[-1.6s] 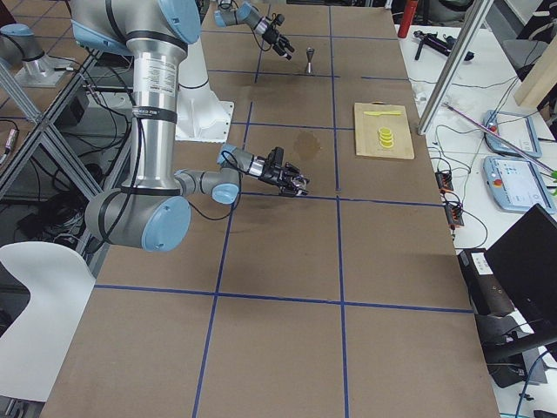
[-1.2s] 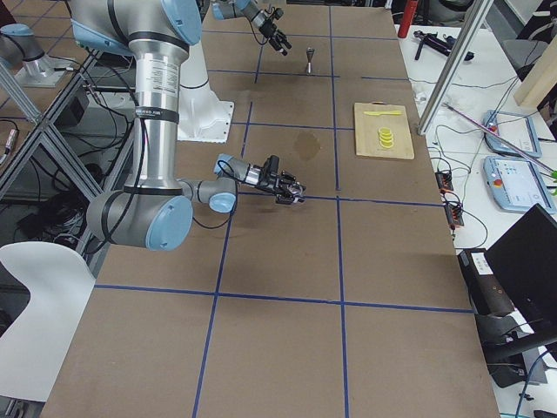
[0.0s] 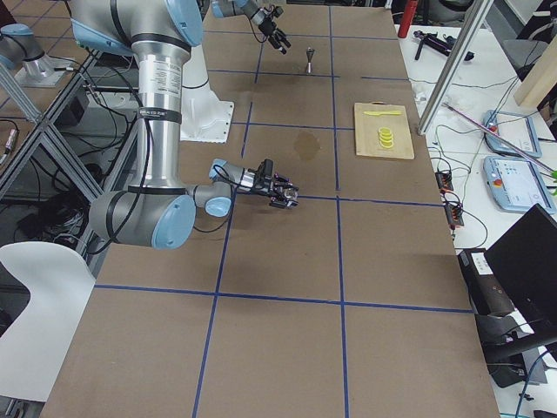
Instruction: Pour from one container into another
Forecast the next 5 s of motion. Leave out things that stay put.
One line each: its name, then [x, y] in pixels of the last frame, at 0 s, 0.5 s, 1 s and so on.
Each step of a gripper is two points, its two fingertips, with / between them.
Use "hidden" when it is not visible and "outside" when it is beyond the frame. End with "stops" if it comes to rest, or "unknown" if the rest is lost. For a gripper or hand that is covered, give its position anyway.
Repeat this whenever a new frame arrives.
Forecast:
robot's left gripper: [290, 48]/[286, 54] [290, 48]/[286, 54] [290, 49]/[286, 55] [285, 49]/[280, 54] [284, 44]/[278, 49] [290, 36]/[283, 42] [298, 24]/[291, 31] [310, 11]/[301, 19] outside/[312, 5] outside outside
robot's right gripper: [298, 191]/[298, 204] [296, 189]/[296, 206] [288, 188]/[289, 206] [268, 189]/[269, 207] [253, 179]/[254, 198] [256, 176]/[256, 195] [274, 179]/[277, 197] [286, 178]/[294, 196] [293, 194]/[302, 215] [295, 213]/[305, 238] [302, 223]/[312, 249]

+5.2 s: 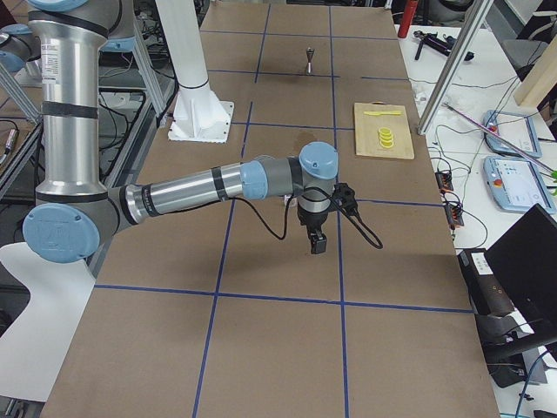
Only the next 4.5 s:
robot's right gripper: [304, 226]/[314, 252] [299, 239]/[306, 267] [296, 248]/[298, 279] [296, 257]/[295, 289] [303, 256]/[302, 287] [307, 260]/[304, 291] stops

